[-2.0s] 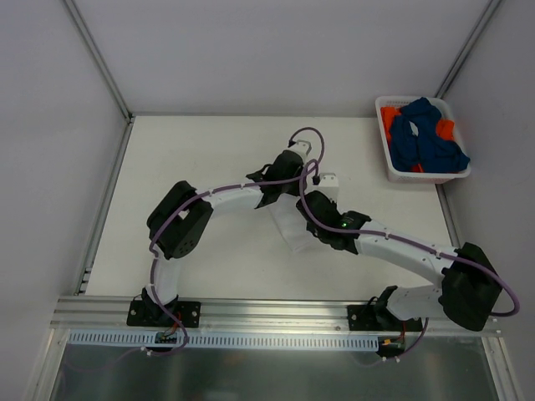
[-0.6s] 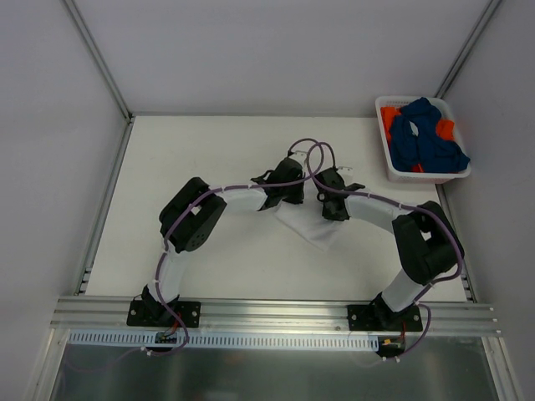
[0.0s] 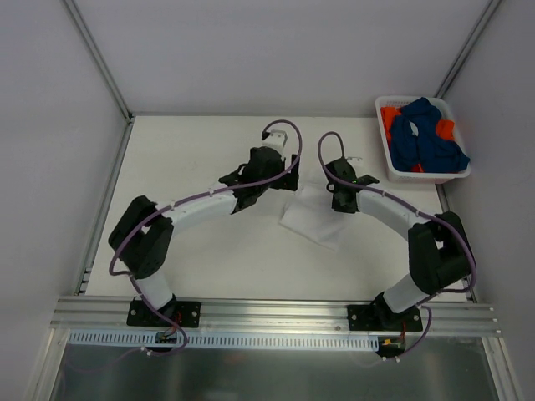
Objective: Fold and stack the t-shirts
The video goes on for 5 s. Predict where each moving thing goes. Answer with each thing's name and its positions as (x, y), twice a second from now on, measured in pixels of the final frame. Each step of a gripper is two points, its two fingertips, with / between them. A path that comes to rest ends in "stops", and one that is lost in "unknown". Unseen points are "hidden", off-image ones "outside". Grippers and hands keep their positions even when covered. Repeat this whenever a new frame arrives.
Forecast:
white t-shirt: (319, 214) (319, 214) (319, 214) (319, 214) (321, 214) (322, 212) (322, 212) (322, 210) (322, 207) (318, 200) (317, 195)
robot's left gripper: (271, 170)/(298, 176) (278, 167)/(305, 174) (284, 176)/(309, 182) (290, 180)/(313, 185) (297, 186)/(318, 189) (299, 190)/(317, 192) (309, 184)/(312, 184) (307, 185)/(308, 185) (304, 180)/(305, 180) (303, 167)/(304, 167) (296, 161)/(315, 163)
robot's right gripper: (343, 208)/(347, 208) (345, 198)/(359, 201) (338, 212)/(351, 214) (338, 220)/(351, 222) (340, 218)/(352, 220) (343, 213)/(348, 214) (343, 212)/(345, 212) (344, 207)/(346, 207) (351, 188)/(353, 188) (350, 194)/(351, 194) (347, 195)/(349, 195)

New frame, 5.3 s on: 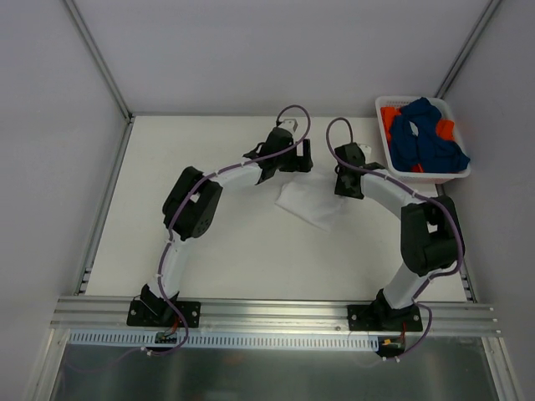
white t-shirt: (318, 192) (318, 192) (318, 192) (324, 194) (331, 196) (321, 199) (293, 202) (248, 195) (207, 189) (169, 183) (156, 172)
robot's left gripper: (287, 163)/(312, 164) (277, 176)/(301, 179) (292, 186)/(312, 187) (297, 191)/(310, 191) (305, 191)/(315, 189) (319, 198)/(320, 198) (270, 201)/(271, 201) (222, 202)/(224, 202) (183, 201)/(184, 200) (149, 195)/(151, 194) (133, 185)/(141, 180)
robot's right gripper: (344, 192)/(354, 194) (350, 191)/(370, 197) (361, 197)/(383, 204) (361, 200)/(383, 207) (363, 203)/(385, 210) (366, 206)/(389, 214) (359, 210)/(381, 217) (347, 211)/(369, 216) (344, 213)/(365, 217) stops

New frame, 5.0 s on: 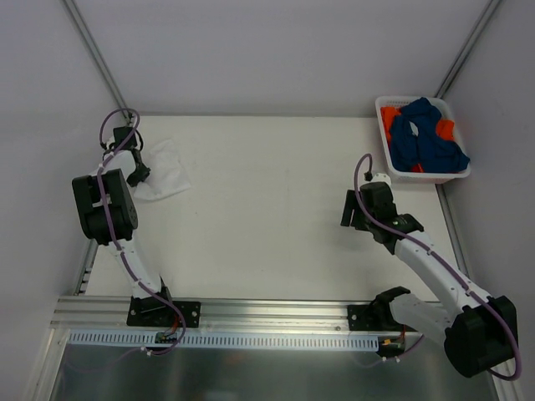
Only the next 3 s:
white t-shirt: (156, 172) (156, 172) (156, 172) (157, 173) (157, 177) (156, 184) (155, 185)
robot's left gripper: (136, 184)/(141, 180) (137, 145)/(153, 136) (178, 170)/(179, 170) (182, 181)/(183, 180) (179, 195)/(180, 194) (167, 211)/(168, 211) (174, 176)/(195, 169)
robot's right gripper: (344, 216)/(366, 219) (341, 220)/(363, 222) (345, 220)/(367, 223) (345, 221)/(368, 224) (348, 222)/(370, 226) (352, 226)/(375, 230) (344, 224)/(374, 226)

